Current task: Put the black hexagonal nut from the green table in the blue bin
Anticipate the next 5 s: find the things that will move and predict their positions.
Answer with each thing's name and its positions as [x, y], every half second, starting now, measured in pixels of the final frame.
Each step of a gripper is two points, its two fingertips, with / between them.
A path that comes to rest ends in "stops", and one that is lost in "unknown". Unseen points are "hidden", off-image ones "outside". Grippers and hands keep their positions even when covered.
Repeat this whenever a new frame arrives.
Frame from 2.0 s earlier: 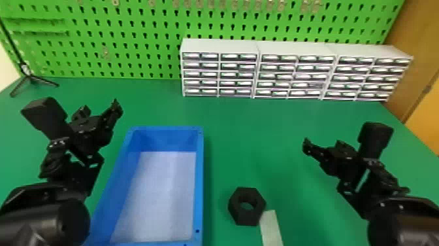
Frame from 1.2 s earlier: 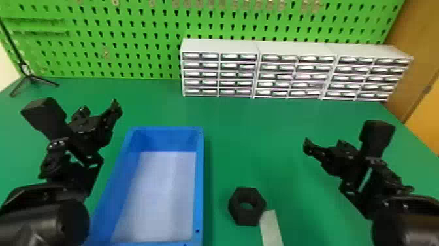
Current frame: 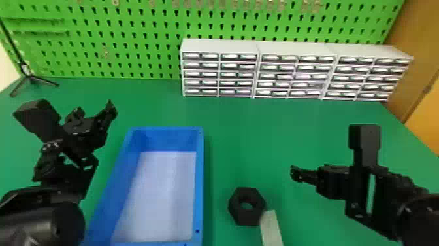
robot's right gripper: [291, 169]/[322, 168] [289, 184]/[320, 180] [282, 186]/[313, 178] [277, 184]/[307, 174] [275, 184]/[304, 172] [274, 184]/[303, 172] [274, 183]/[303, 171] [273, 183]/[302, 171] [273, 183]/[302, 171] [275, 181]/[305, 171] [272, 178]/[301, 169]

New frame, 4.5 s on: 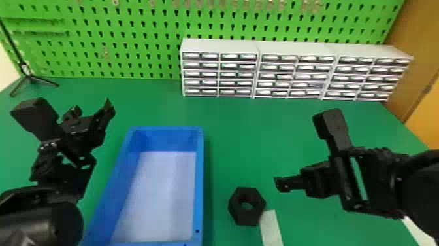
robot's right gripper: [275, 181]/[305, 171] [272, 178]/[301, 169] [265, 183]/[293, 173] [259, 188]/[287, 178] [248, 183]/[274, 172] [241, 188]/[267, 175] [242, 193]/[268, 180] [246, 196]/[271, 183] [248, 199]/[273, 186] [249, 202]/[274, 189] [250, 205]/[275, 192]

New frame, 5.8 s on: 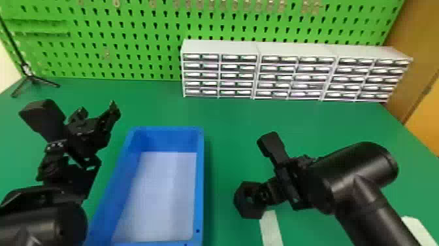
black hexagonal nut: [252, 200] [261, 192] [265, 179] [251, 149] [236, 119] [209, 119] [172, 141] [167, 163] [162, 180] stops
robot's right gripper: [256, 200]/[262, 197] [256, 199]/[263, 196] [277, 174]/[282, 172] [288, 124]/[293, 123] [257, 102]/[261, 102] [209, 113]/[214, 112] [179, 134]/[183, 132] [175, 144]/[188, 138] [177, 149]/[194, 140] [187, 146]/[204, 138] [220, 125]/[237, 121]

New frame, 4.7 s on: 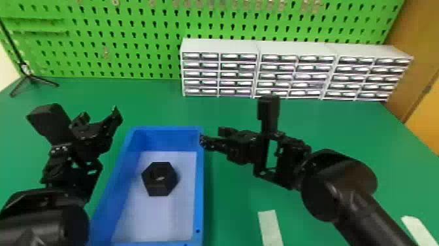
robot's left gripper: [85, 113]/[114, 108] [84, 114]/[112, 109] [83, 115]/[111, 110] [77, 115]/[105, 109] [76, 108]/[104, 102] [85, 103]/[113, 97] [92, 99]/[120, 94] [95, 97]/[123, 92] [92, 94]/[120, 89] stops
robot's right gripper: [199, 137]/[216, 130] [235, 121]/[252, 119] [271, 119]/[289, 119] [309, 125]/[328, 129] [341, 126]/[361, 132] [348, 123]/[369, 129] [351, 119]/[373, 125] [347, 115]/[370, 120] [342, 113]/[365, 117] [330, 114]/[355, 115] [327, 116]/[351, 116]

